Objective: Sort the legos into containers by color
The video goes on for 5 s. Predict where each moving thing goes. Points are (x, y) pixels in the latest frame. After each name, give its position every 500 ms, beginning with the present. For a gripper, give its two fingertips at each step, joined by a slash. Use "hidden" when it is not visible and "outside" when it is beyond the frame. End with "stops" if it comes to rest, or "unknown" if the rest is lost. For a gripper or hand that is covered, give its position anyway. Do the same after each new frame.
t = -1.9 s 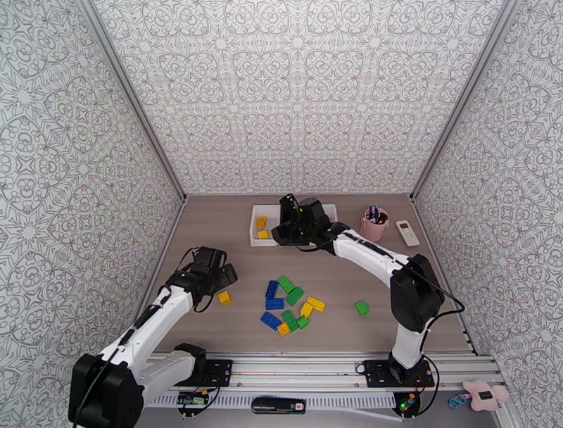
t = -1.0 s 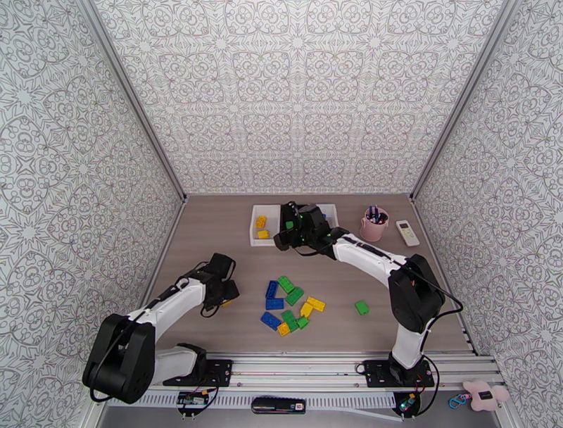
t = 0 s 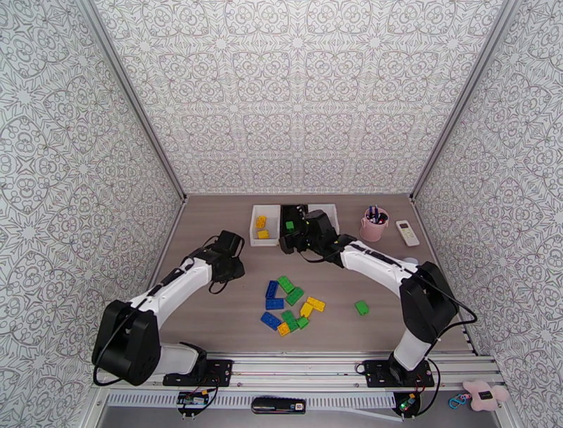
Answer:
long green brick: (286, 284) (286, 284) (286, 284) (286, 284) (286, 284) hidden hidden hidden hidden (298, 238) (294, 221)
left gripper: (239, 274)/(228, 271) (259, 240)/(249, 237) (268, 228)/(258, 226) (275, 218)/(261, 216) (270, 220)/(248, 217) (267, 226)/(243, 221) (267, 227)/(243, 222) (268, 235)/(245, 228) (270, 246)/(247, 237) (272, 256)/(249, 245) (283, 271)/(260, 257)
right gripper: (284, 245)/(303, 233) (288, 249)/(306, 238) (289, 249)/(307, 238) (289, 251)/(307, 240) (283, 272)/(300, 262) (281, 287)/(295, 276) (281, 289)/(291, 281) (284, 276)/(294, 270) (289, 261)/(298, 254) (293, 245)/(303, 239) (290, 225)/(299, 219)

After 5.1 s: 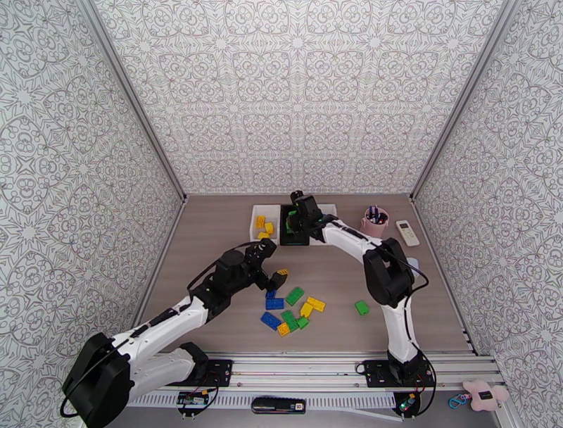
long green brick: (293, 217) hidden hidden hidden hidden (299, 228) stops
left gripper: (285, 274)/(263, 260) (285, 275)/(263, 261) (282, 278)/(261, 263) (278, 283)/(258, 266) (273, 287)/(254, 270) (269, 291)/(251, 272) (270, 292)/(251, 274) (270, 294)/(252, 275) (276, 293)/(257, 275) (281, 287)/(261, 271) (283, 284)/(262, 269)
right gripper: (289, 220)/(298, 215) (285, 218)/(300, 212) (289, 225)/(308, 217) (288, 255)/(304, 243) (287, 285)/(301, 269) (286, 307)/(298, 291) (288, 303)/(297, 293) (289, 300)/(297, 292) (291, 268)/(300, 260) (291, 231)/(301, 225) (288, 217)/(299, 211)

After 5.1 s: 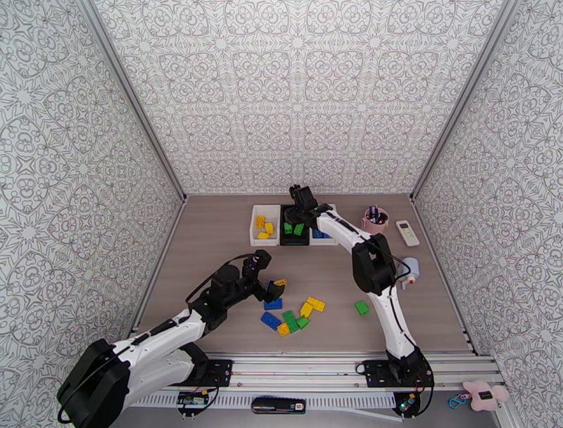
long blue brick: (272, 289) hidden (272, 289) (272, 289) (272, 289) hidden hidden (297, 236) (316, 217) (321, 215) (320, 224)
left gripper: (283, 284)/(262, 269) (281, 283)/(259, 269) (281, 283)/(259, 275) (283, 286)/(261, 280) (279, 290)/(263, 285) (279, 287)/(268, 283) (288, 263)/(278, 259) (302, 239)/(291, 235) (320, 219)/(311, 215) (326, 218)/(316, 213) (326, 222)/(309, 213)
right gripper: (288, 216)/(298, 210) (289, 218)/(307, 210) (298, 231)/(319, 224) (300, 234)/(321, 227) (300, 234)/(321, 227) (302, 235)/(323, 228) (311, 240)/(333, 233) (321, 246)/(344, 239) (326, 250)/(350, 244) (329, 251)/(353, 245) (337, 255)/(361, 249)

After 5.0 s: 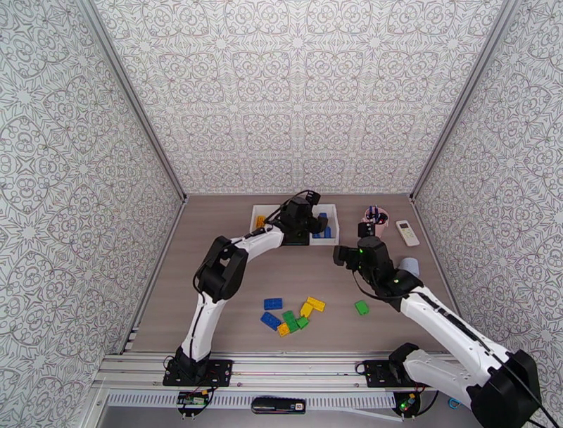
small green brick: (362, 307) (362, 307) (362, 307) (362, 307) (362, 307) (360, 308) (350, 291) hidden hidden (292, 234) (292, 234)
left gripper: (326, 222)/(309, 213) (320, 232)/(301, 219) (309, 267)/(295, 247) (306, 282)/(297, 259) (305, 282)/(297, 259) (304, 280)/(295, 257) (298, 282)/(288, 259) (288, 287)/(278, 264) (282, 290)/(272, 267) (278, 297)/(272, 275) (275, 309)/(274, 287)
right gripper: (337, 255)/(361, 249) (346, 278)/(371, 272) (346, 296)/(369, 291) (347, 303)/(369, 299) (351, 307)/(368, 304) (353, 307)/(366, 305) (344, 290)/(356, 289) (316, 253)/(329, 251) (298, 232)/(309, 230) (293, 226)/(310, 222) (303, 236)/(325, 231)

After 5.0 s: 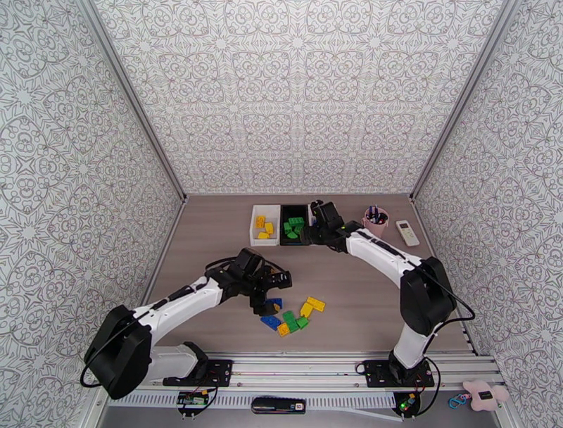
long blue brick: (273, 304) (273, 304) (273, 302) (275, 292) (286, 271) (303, 242) (319, 214) (320, 224) stops
left gripper: (275, 309)/(274, 287) (273, 312)/(273, 292) (273, 307)/(272, 296) (275, 297)/(273, 286) (287, 276)/(283, 266) (305, 247)/(298, 238) (324, 218)/(314, 211) (327, 214)/(311, 205) (315, 219)/(296, 209) (299, 225)/(278, 215) (294, 228)/(272, 217)
right gripper: (303, 236)/(325, 231) (310, 248)/(332, 243) (311, 248)/(333, 243) (315, 248)/(338, 243) (321, 249)/(344, 244) (327, 251)/(350, 245) (333, 253)/(357, 247) (335, 254)/(359, 248) (327, 275)/(345, 263) (317, 301)/(328, 282) (314, 312)/(322, 293)

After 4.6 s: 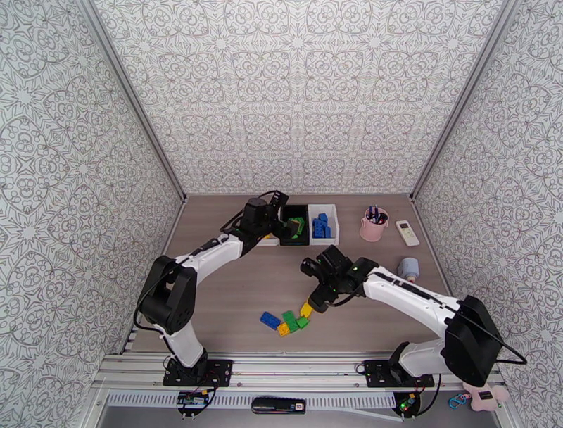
long yellow brick: hidden (316, 304) hidden hidden hidden (301, 273) (286, 230) (274, 215) hidden hidden hidden
left gripper: (295, 227)/(274, 217) (293, 228)/(272, 217) (293, 229)/(271, 218) (289, 231)/(267, 220) (284, 234)/(262, 223) (270, 239)/(248, 229) (259, 248)/(236, 240) (256, 251)/(232, 243) (256, 252)/(232, 245) (250, 250)/(227, 243) (243, 248)/(220, 241)
right gripper: (314, 307)/(324, 287) (313, 313)/(321, 295) (313, 312)/(318, 299) (311, 306)/(316, 295) (308, 300)/(314, 289) (300, 279)/(307, 269) (283, 236)/(291, 228) (270, 220)/(280, 214) (266, 221)/(283, 212) (269, 254)/(283, 242) (273, 293)/(283, 277)

